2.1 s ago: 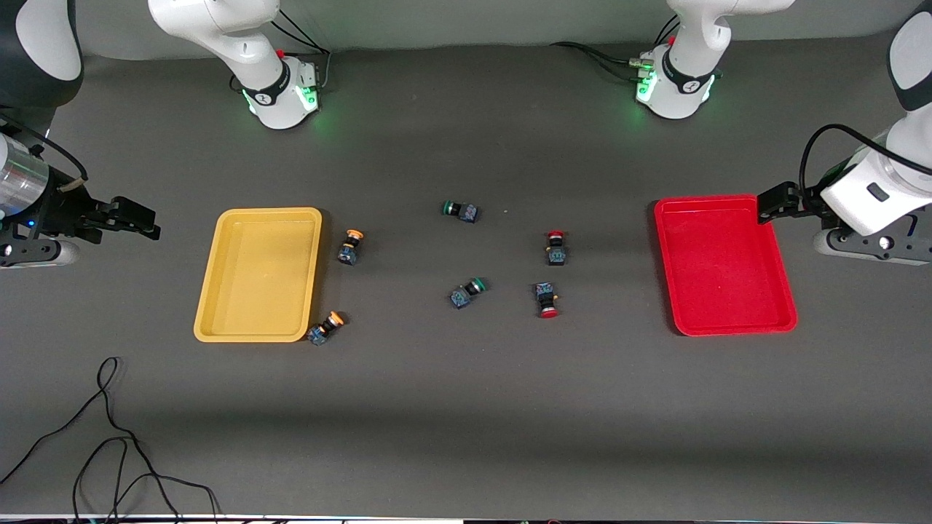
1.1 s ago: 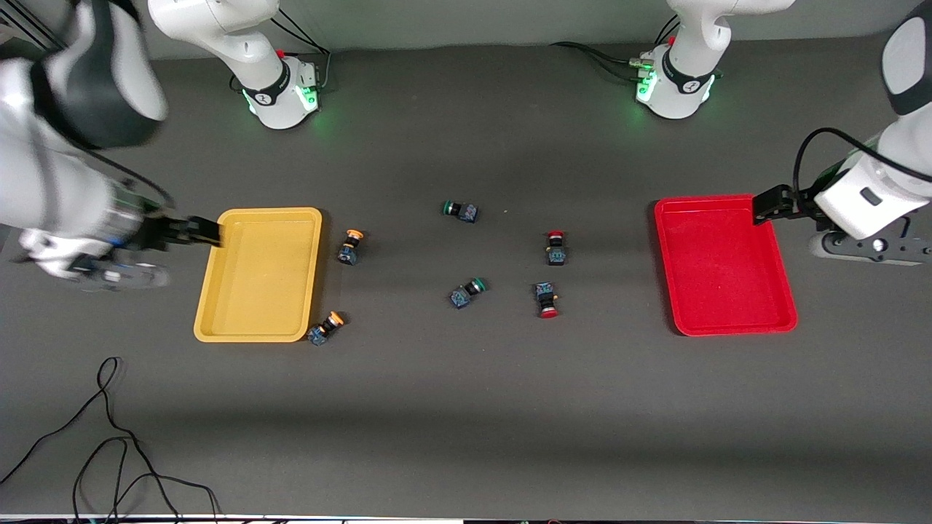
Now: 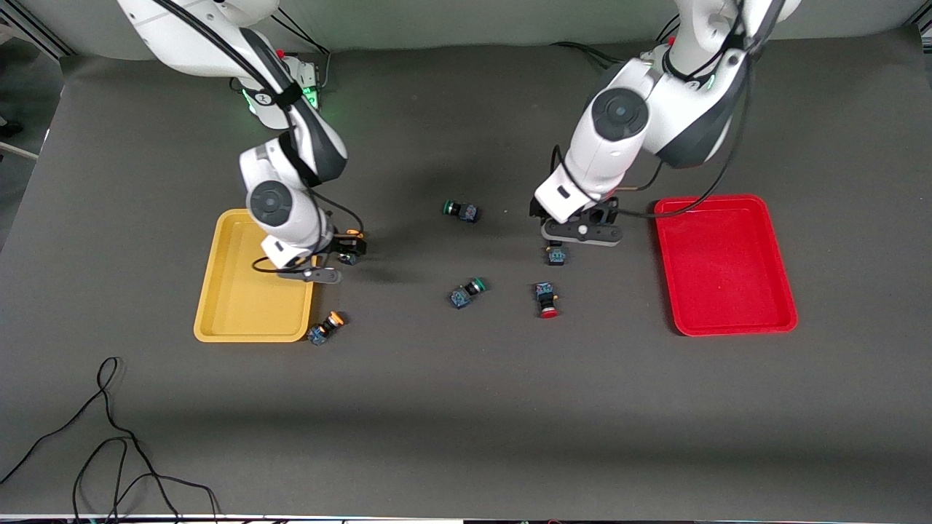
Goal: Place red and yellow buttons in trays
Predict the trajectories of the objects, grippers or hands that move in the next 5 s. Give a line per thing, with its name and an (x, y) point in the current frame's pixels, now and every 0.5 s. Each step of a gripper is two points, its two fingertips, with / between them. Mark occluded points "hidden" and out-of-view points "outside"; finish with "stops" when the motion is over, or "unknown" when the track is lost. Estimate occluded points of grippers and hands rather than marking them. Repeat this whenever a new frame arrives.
yellow push button: (351, 246) (351, 246) (351, 246) (354, 245) (303, 241) (260, 245) (268, 253) (268, 253) hidden hidden hidden
red push button: (556, 249) (556, 249) hidden hidden hidden (676, 249) (691, 262) (687, 269) stops
robot's left gripper: (545, 222)/(589, 226) (533, 239)/(571, 243) (534, 248)/(571, 250) (546, 259)/(562, 259) (572, 265)/(591, 263) (683, 262)/(703, 261) (682, 271)/(699, 270) (685, 276)/(719, 274) (692, 276)/(737, 274) (583, 282)/(627, 280) (529, 306)/(569, 301)
robot's right gripper: (319, 250)/(356, 253) (340, 245)/(374, 250) (347, 247)/(368, 250) (349, 245)/(361, 247) (292, 238)/(306, 240) (254, 243)/(267, 244) (256, 248)/(275, 250) (255, 273)/(292, 277) (310, 299)/(345, 312) (319, 314)/(353, 327) (319, 313)/(352, 327)

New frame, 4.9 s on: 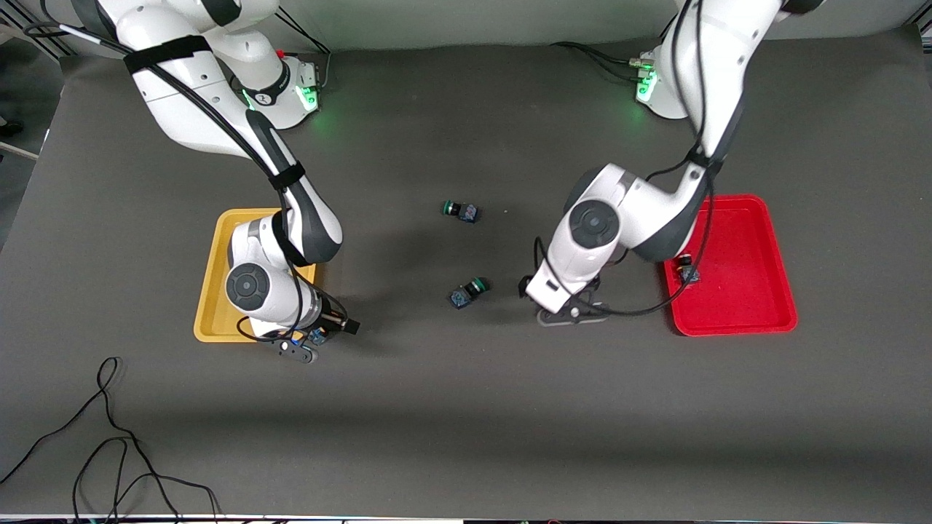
yellow push button: (326, 327) (326, 328) (326, 331) (328, 333) (317, 316) (256, 285) (257, 291) (258, 296) (262, 299) stops
red push button: hidden hidden hidden hidden (631, 272) (750, 264) (745, 266) stops
robot's left gripper: (533, 297)/(574, 293) (529, 315)/(567, 310) (539, 314)/(556, 311) (549, 309)/(567, 305) (630, 298)/(650, 294) (741, 280)/(761, 279) (736, 280)/(754, 280) (741, 276)/(783, 277) (774, 259)/(824, 260) (772, 228)/(828, 232) (763, 216)/(822, 223)
robot's right gripper: (319, 313)/(352, 327) (321, 316)/(351, 329) (330, 320)/(345, 326) (331, 323)/(346, 328) (326, 300)/(342, 306) (260, 266)/(279, 271) (242, 265)/(260, 269) (257, 281)/(273, 284) (257, 286)/(280, 289) (221, 278)/(260, 283) (154, 235)/(200, 235)

